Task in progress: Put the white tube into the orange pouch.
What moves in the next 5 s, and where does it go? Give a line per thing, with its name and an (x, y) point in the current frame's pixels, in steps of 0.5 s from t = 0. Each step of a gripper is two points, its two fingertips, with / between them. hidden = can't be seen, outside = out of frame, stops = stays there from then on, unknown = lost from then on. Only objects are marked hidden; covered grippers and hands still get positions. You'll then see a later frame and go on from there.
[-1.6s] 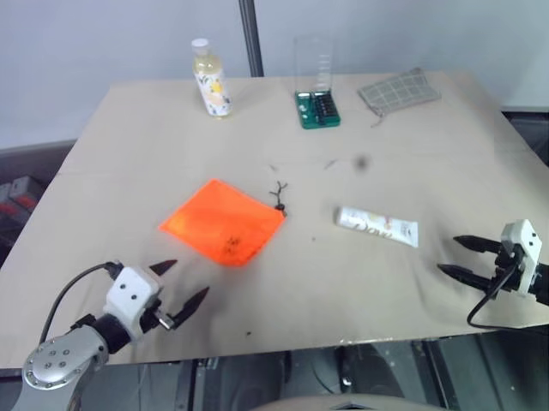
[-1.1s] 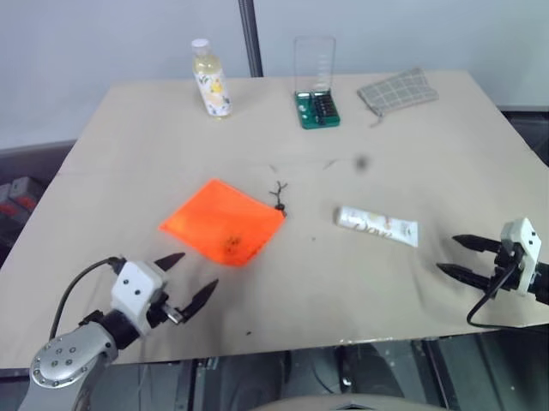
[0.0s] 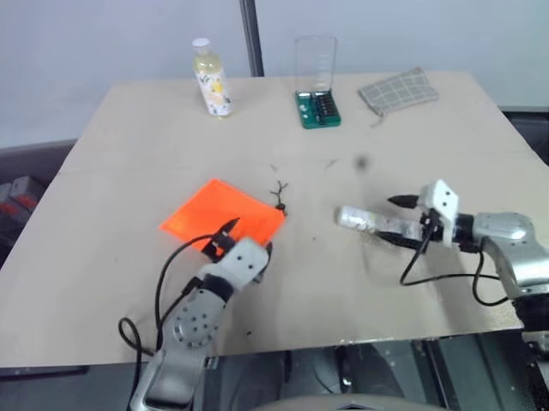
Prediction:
orange drawstring pouch: (223, 223) (223, 223) (223, 223) (223, 222) (221, 219) (219, 217) (223, 218) (226, 223) (230, 227) (220, 237) (212, 246)
white Dove tube: (377, 226) (377, 226) (377, 226) (377, 226) (372, 228) (358, 234) (328, 245) (317, 237) (306, 229) (266, 224) (249, 224)
left gripper: (240, 218)/(272, 242) (233, 224)/(266, 248) (227, 230)/(260, 253) (215, 228)/(250, 251) (221, 230)/(242, 245) (231, 238)/(237, 241) (254, 225)/(258, 229) (262, 230)/(267, 234) (270, 235)/(275, 239) (269, 240)/(273, 244) (259, 239)/(263, 243)
right gripper: (387, 199)/(374, 233) (382, 201)/(368, 232) (377, 202)/(362, 231) (375, 206)/(361, 234) (370, 215)/(359, 241) (357, 225)/(349, 237) (330, 236)/(323, 251) (314, 229)/(308, 242) (299, 221)/(294, 234) (268, 214)/(264, 227) (257, 208)/(252, 232)

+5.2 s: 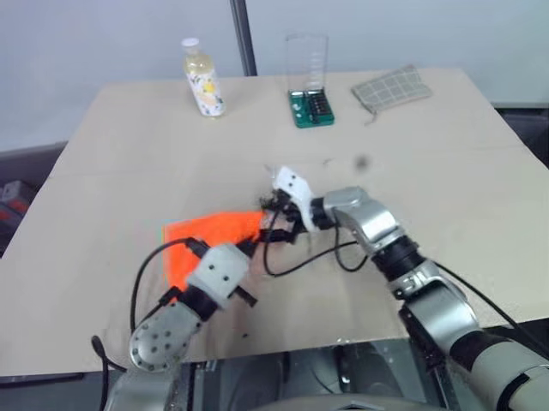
left gripper: (253, 237)/(258, 241) (236, 234)/(242, 236) (238, 233)/(244, 234) (248, 228)/(253, 230) (260, 234)/(266, 238) (263, 253)/(268, 257) (261, 255)/(266, 259) (259, 258)/(263, 262) (256, 249)/(263, 256) (251, 225)/(264, 238) (237, 188)/(258, 206)
right gripper: (259, 204)/(253, 236) (292, 217)/(284, 249) (282, 215)/(280, 229) (262, 214)/(262, 220) (257, 214)/(258, 230) (285, 211)/(286, 238) (278, 209)/(280, 228) (271, 206)/(274, 217) (271, 191)/(273, 196) (276, 160)/(276, 164) (277, 132)/(274, 136)

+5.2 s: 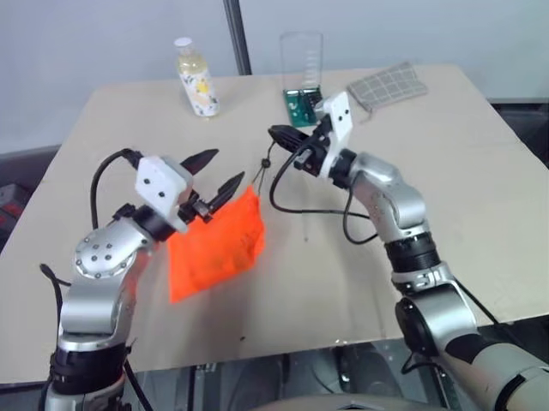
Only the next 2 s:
orange drawstring pouch: (214, 246) (214, 246) (215, 247) (218, 245) (220, 235)
left gripper: (219, 150)/(244, 171) (255, 152)/(277, 174) (252, 152)/(268, 164) (257, 162)/(265, 169) (257, 178)/(264, 185)
right gripper: (270, 127)/(268, 131) (251, 123)/(248, 128) (247, 126)/(244, 132) (261, 106)/(257, 112) (315, 35)/(311, 40)

